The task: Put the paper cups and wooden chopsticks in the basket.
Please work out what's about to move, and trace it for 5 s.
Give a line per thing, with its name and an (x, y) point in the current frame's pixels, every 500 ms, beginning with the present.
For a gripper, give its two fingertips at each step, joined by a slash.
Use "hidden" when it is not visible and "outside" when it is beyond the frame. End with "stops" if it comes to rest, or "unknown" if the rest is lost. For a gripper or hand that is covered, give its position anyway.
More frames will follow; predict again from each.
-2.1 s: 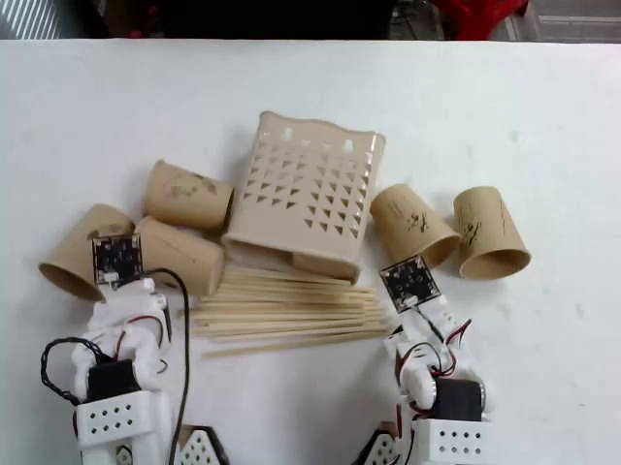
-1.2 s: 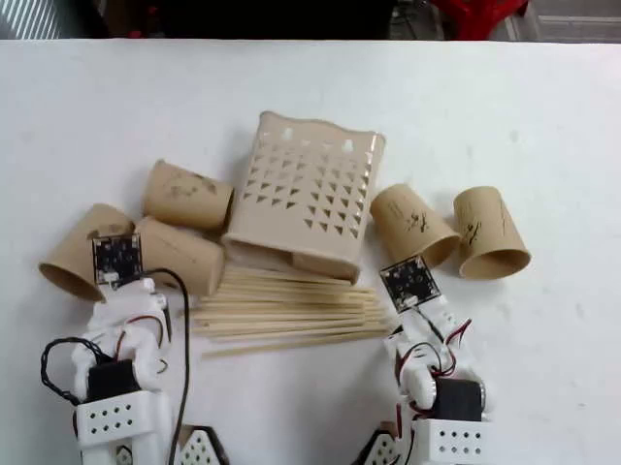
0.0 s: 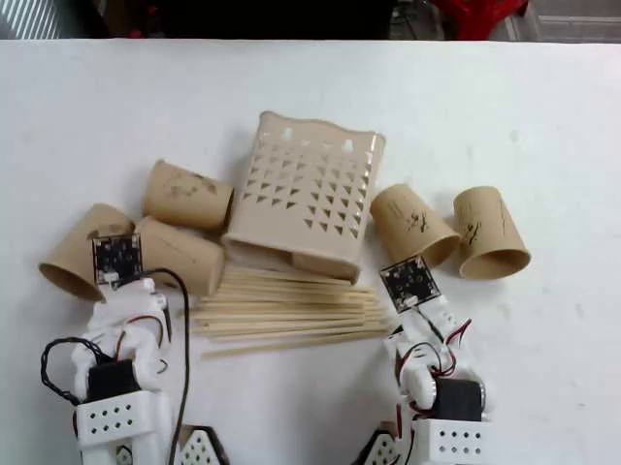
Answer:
beige perforated plastic basket: (306, 198) (306, 198) (306, 198) (306, 198) (306, 198) (306, 198) (302, 207) (299, 216) (297, 224) (298, 228) (298, 229)
brown paper cup: (413, 229) (413, 229) (413, 229) (413, 229) (413, 229) (413, 229) (416, 230) (419, 232) (422, 233) stops
brown paper cup: (490, 233) (490, 233) (490, 233) (490, 233) (490, 233) (490, 233) (494, 233) (498, 233) (503, 232) (507, 232) (508, 232)
pile of wooden chopsticks: (288, 309) (288, 309) (288, 309) (288, 309) (288, 309) (288, 309) (285, 316) (281, 322) (279, 330) (279, 338) (279, 339)
right gripper: (400, 294)/(409, 290) (400, 294)/(409, 290) (415, 238)/(425, 233) (430, 155)/(441, 151) (417, 86)/(429, 86) (396, 111)/(408, 111) (396, 131)/(408, 131) (397, 151)/(408, 151) (400, 153)/(411, 153) (407, 129)/(419, 129) (427, 112)/(438, 112)

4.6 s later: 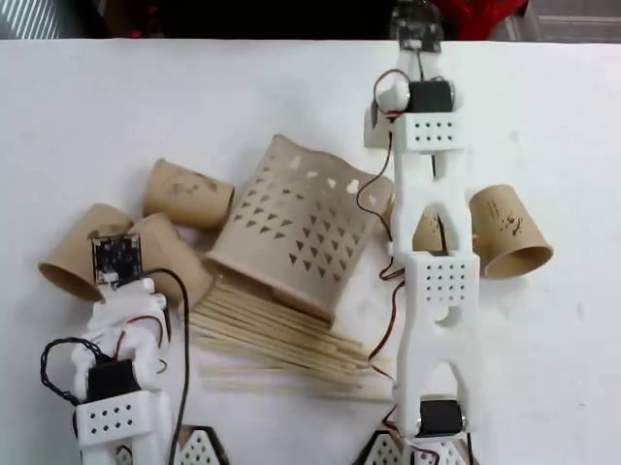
brown paper cup: (426, 234) (426, 234) (426, 234) (426, 234) (426, 234) (426, 234) (448, 239) (466, 243) stops
brown paper cup: (508, 232) (508, 232) (508, 232) (508, 232) (508, 232) (508, 232) (525, 228) (546, 223) stops
right gripper: (408, 124)/(420, 124) (431, 109)/(443, 109) (454, 94)/(466, 95) (443, 111)/(454, 110) (382, 174)/(392, 169) (379, 202)/(389, 198) (422, 206)/(432, 202) (449, 186)/(459, 185) (439, 152)/(450, 152) (408, 137)/(419, 136) (383, 131)/(395, 129)

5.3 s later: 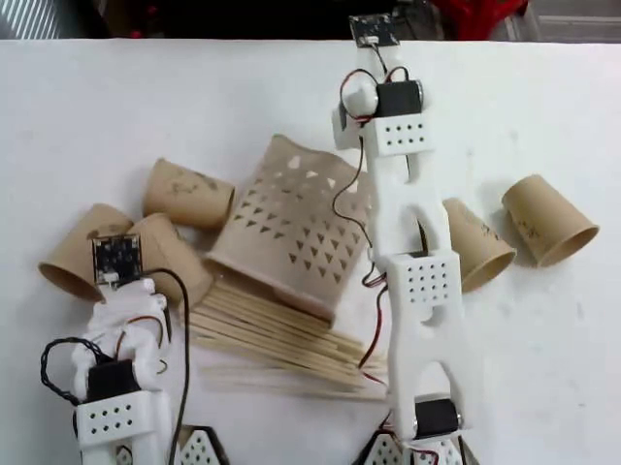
brown paper cup: (188, 195) (194, 180) stops
brown paper cup: (168, 260) (170, 254) (163, 254) (142, 246) stops
brown paper cup: (86, 252) (85, 252) (85, 252) (72, 246) (66, 243) stops
left gripper: (118, 274)/(130, 272) (93, 220)/(153, 238) (189, 254)/(228, 290) (207, 247)/(238, 282) (220, 239)/(248, 275) (208, 232)/(244, 264) (197, 226)/(237, 252) (179, 222)/(224, 241) (147, 223)/(199, 234) (119, 232)/(173, 234) (91, 240)/(147, 234)
right gripper: (374, 136)/(385, 133) (393, 133)/(405, 131) (392, 124)/(404, 122) (384, 138)/(395, 135) (372, 157)/(383, 153) (379, 153)/(391, 149) (385, 153)/(396, 149) (395, 156)/(407, 152) (398, 162)/(410, 158) (387, 167)/(399, 161) (376, 171)/(388, 163)

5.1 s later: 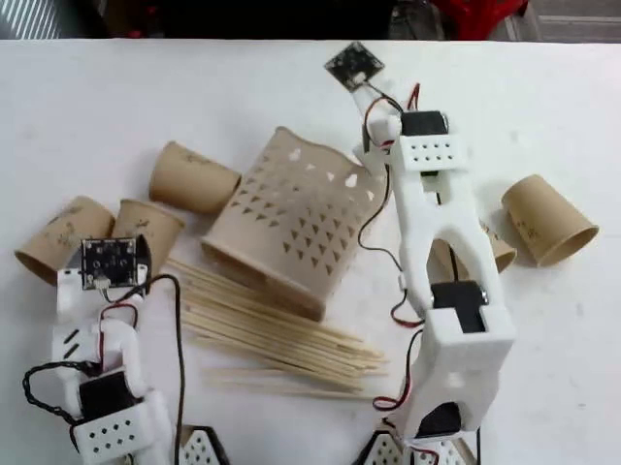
beige perforated plastic basket: (294, 224) (292, 234) (290, 245) (289, 247) (289, 247) (291, 248) (296, 231) (312, 186) (307, 175) (285, 202) (264, 228)
brown paper cup: (194, 180) (194, 180) (194, 180) (194, 180) (194, 180) (194, 180) (194, 180) (194, 180) (194, 180) (182, 180) (170, 180)
brown paper cup: (140, 245) (140, 245) (140, 245) (140, 245) (140, 245) (137, 244) (138, 244) (138, 244) (138, 244) (114, 239) (91, 234)
brown paper cup: (66, 243) (66, 243) (66, 243) (66, 243) (66, 243) (66, 243) (66, 243) (66, 243) (66, 243) (42, 228) (18, 213)
pile of wooden chopsticks: (274, 333) (273, 340) (273, 347) (273, 349) (273, 349) (273, 349) (272, 346) (271, 344) (271, 344) (272, 348) (274, 353)
right gripper: (374, 171)/(386, 164) (366, 182)/(383, 177) (359, 193)/(380, 190) (356, 192)/(379, 188) (354, 208)/(375, 209) (359, 207)/(380, 210) (369, 188)/(388, 193) (385, 183)/(401, 187) (374, 180)/(388, 184) (369, 173)/(391, 171) (365, 167)/(394, 159)

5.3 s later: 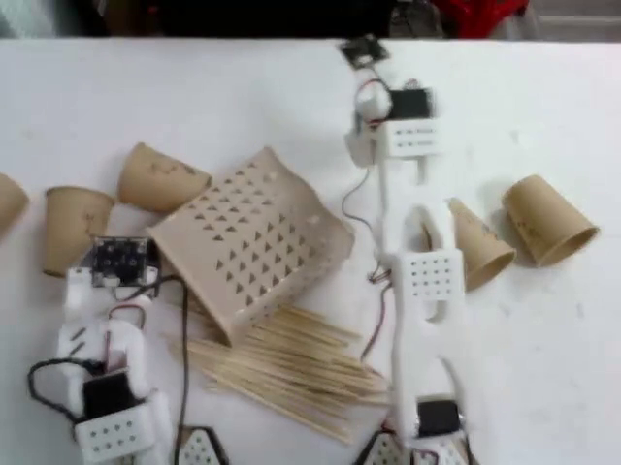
beige perforated plastic basket: (251, 244) (251, 244) (251, 244) (251, 244) (249, 246) (245, 250) (239, 256) (235, 261) (233, 263) (226, 271) (224, 271)
right gripper: (363, 163)/(396, 151) (381, 165)/(414, 152) (398, 167)/(433, 152) (364, 206)/(395, 187) (342, 233)/(371, 213) (336, 249)/(365, 228) (325, 264)/(353, 241) (314, 259)/(338, 233) (308, 264)/(333, 238) (283, 303)/(305, 271) (284, 306)/(304, 271)

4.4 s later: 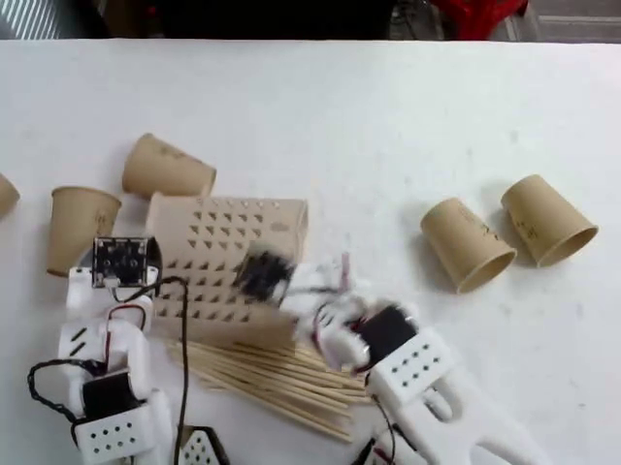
beige perforated plastic basket: (227, 271) (224, 271) (223, 272) (222, 274) (223, 268) (251, 241) (314, 207) (344, 198) (315, 194) (303, 185) (319, 176)
brown paper cup: (168, 171) (168, 171) (168, 171) (168, 171) (168, 171) (171, 166) (180, 153) (183, 147) stops
brown paper cup: (468, 244) (468, 244) (468, 244) (468, 244) (468, 244) (468, 244) (468, 244) (493, 254) (507, 262) stops
right gripper: (282, 302)/(305, 270) (284, 308)/(309, 274) (282, 297)/(286, 258) (278, 291)/(268, 254) (278, 279)/(267, 248) (300, 246)/(295, 214) (336, 214)/(346, 190) (351, 196)/(368, 176) (316, 182)/(331, 163) (300, 166)/(314, 147) (313, 151)/(327, 133)

